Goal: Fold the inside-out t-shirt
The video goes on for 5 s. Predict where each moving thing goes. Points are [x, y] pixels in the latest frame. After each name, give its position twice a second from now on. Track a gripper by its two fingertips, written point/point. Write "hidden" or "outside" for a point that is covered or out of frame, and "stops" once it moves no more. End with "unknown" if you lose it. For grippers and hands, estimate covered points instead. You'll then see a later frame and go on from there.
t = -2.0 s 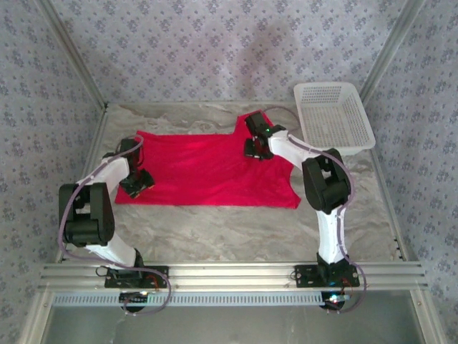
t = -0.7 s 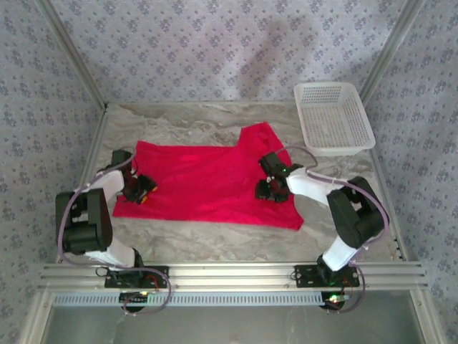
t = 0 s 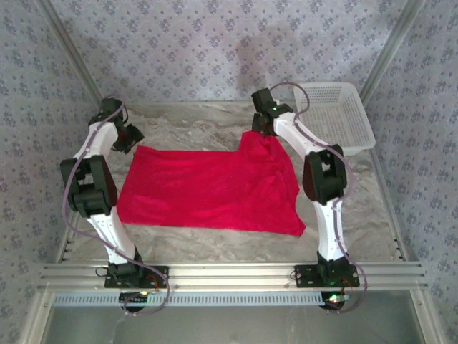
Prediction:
red t-shirt: [216, 188] [216, 188] [216, 188] [217, 186] [216, 188] [214, 193] [213, 200] stops
robot's left gripper: [132, 147]/[139, 140] [131, 150]/[139, 144] [136, 145]/[142, 139] [138, 143]/[138, 143] [134, 142]/[134, 142] [122, 159]/[122, 159] [120, 177]/[120, 177] [116, 176]/[116, 176] [122, 200]/[128, 191] [135, 175]/[142, 167] [135, 176]/[143, 168]
robot's right gripper: [259, 127]/[271, 129] [269, 132]/[273, 133] [265, 127]/[266, 128] [266, 111]/[267, 112] [270, 117]/[270, 117] [283, 146]/[284, 146] [293, 179]/[294, 179] [296, 183]/[297, 184] [295, 205]/[303, 210] [261, 185]/[272, 187] [257, 186]/[267, 189]

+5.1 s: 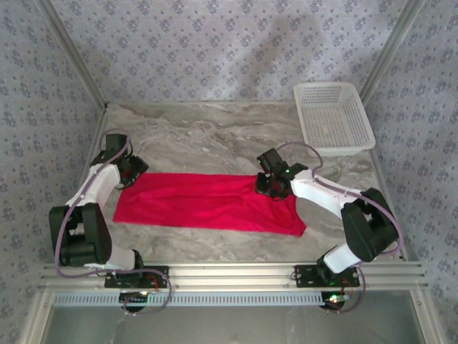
red t-shirt: [213, 201] [213, 201] [213, 201] [213, 201] [213, 201] [213, 201] [213, 201] [212, 201] [219, 200] [227, 199] [216, 197]
robot's left gripper: [135, 176]/[143, 168] [136, 176]/[143, 168] [137, 174]/[145, 166] [140, 176]/[148, 168] [144, 175]/[151, 167] [144, 182]/[150, 174] [142, 173]/[149, 165] [141, 171]/[149, 163] [143, 176]/[150, 168] [145, 168]/[152, 160] [135, 165]/[141, 156]
robot's right gripper: [259, 188]/[264, 190] [250, 204]/[251, 204] [246, 199]/[259, 201] [256, 200]/[269, 202] [259, 198]/[273, 201] [272, 184]/[285, 191] [277, 180]/[298, 188] [278, 197]/[295, 201] [287, 197]/[288, 198] [303, 181]/[304, 181] [256, 169]/[257, 169]

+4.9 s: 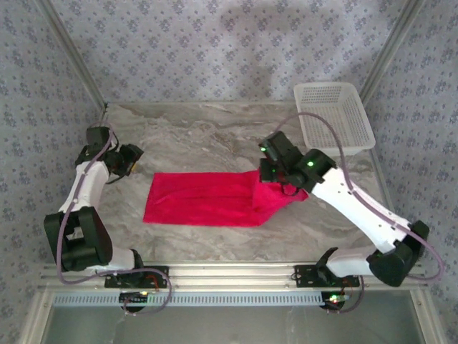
red t-shirt: [218, 198] [202, 198] [192, 199] [195, 197] [201, 192] [207, 187] [210, 186] [211, 186] [204, 188] stops
robot's left gripper: [135, 164]/[141, 155] [130, 174]/[135, 164] [129, 183]/[133, 172] [145, 180]/[150, 171] [169, 174]/[174, 166] [180, 153]/[189, 148] [204, 176]/[213, 176] [184, 200]/[184, 200] [162, 184]/[173, 179] [179, 170]/[188, 165] [173, 160]/[173, 160]
robot's right gripper: [268, 170]/[269, 170] [202, 173]/[204, 173] [159, 191]/[170, 186] [211, 192]/[222, 191] [235, 193]/[235, 193] [247, 176]/[251, 177] [245, 181]/[251, 182] [238, 186]/[244, 188] [235, 182]/[241, 183] [231, 179]/[237, 180] [234, 191]/[238, 192]

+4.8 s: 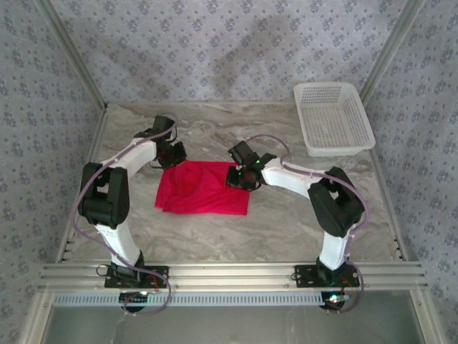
red t-shirt: [203, 188] [202, 187] [203, 187] [204, 188] [206, 189] [206, 189] [209, 190] [217, 195] [217, 195] [217, 195] [224, 189]
robot's left gripper: [182, 161]/[182, 161] [158, 162]/[158, 162] [169, 153]/[176, 150] [201, 183]/[207, 179] [160, 191]/[167, 185] [179, 186]/[188, 182] [167, 203]/[175, 197] [186, 155]/[194, 152] [177, 164]/[186, 160] [181, 164]/[181, 164] [183, 148]/[189, 147]
robot's right gripper: [229, 183]/[235, 184] [234, 190]/[239, 191] [229, 181]/[234, 182] [237, 182]/[239, 182] [241, 183]/[243, 184] [225, 175]/[228, 175] [235, 183]/[237, 184] [233, 199]/[240, 199] [226, 161]/[236, 160] [231, 161]/[231, 161] [241, 152]/[242, 152]

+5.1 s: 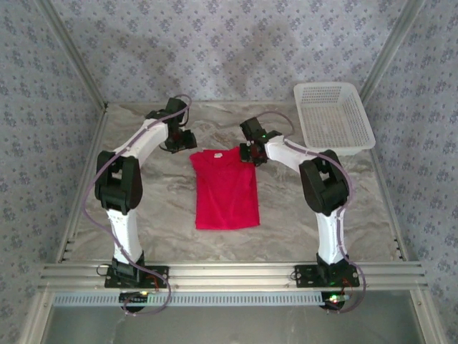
red t-shirt: [226, 188] [227, 188] [226, 189] [222, 189] [221, 188] [221, 189] [219, 192] [217, 194] stops
robot's left gripper: [183, 150]/[192, 147] [193, 155]/[203, 152] [203, 150]/[203, 150] [211, 142]/[211, 142] [193, 145]/[213, 140] [176, 134]/[192, 129] [182, 150]/[195, 144] [195, 160]/[204, 155] [207, 160]/[207, 160] [202, 157]/[202, 157] [187, 163]/[199, 158]
robot's right gripper: [246, 157]/[249, 157] [246, 160]/[259, 162] [244, 199]/[250, 199] [238, 202]/[243, 202] [238, 199]/[253, 200] [246, 170]/[261, 173] [247, 165]/[252, 165] [240, 170]/[243, 170] [240, 169]/[249, 169] [240, 163]/[254, 165] [242, 165]/[243, 165]

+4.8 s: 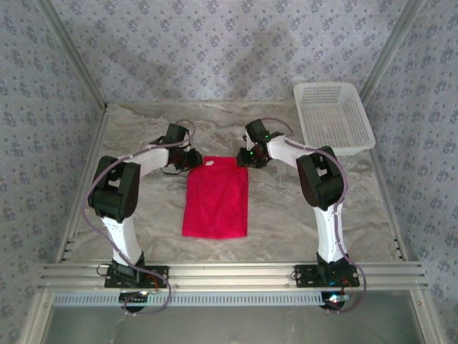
red t-shirt: [216, 198] [216, 198] [216, 198] [216, 196] [215, 188] [215, 179] [213, 171] [209, 159] [207, 153] [203, 147] [199, 138]
robot's left gripper: [197, 165]/[201, 163] [185, 161]/[196, 155] [195, 163]/[204, 159] [202, 162]/[203, 162] [199, 116]/[200, 116] [198, 131]/[198, 131] [195, 172]/[196, 172] [188, 147]/[188, 147] [186, 153]/[187, 153] [184, 140]/[185, 139] [178, 129]/[179, 128]
robot's right gripper: [239, 164]/[246, 165] [241, 165]/[243, 165] [240, 164]/[241, 164] [239, 163]/[241, 164] [234, 114]/[236, 114] [235, 134]/[236, 134] [236, 172]/[237, 172] [231, 146]/[232, 147] [228, 149]/[229, 149] [225, 138]/[226, 138] [221, 128]/[222, 129]

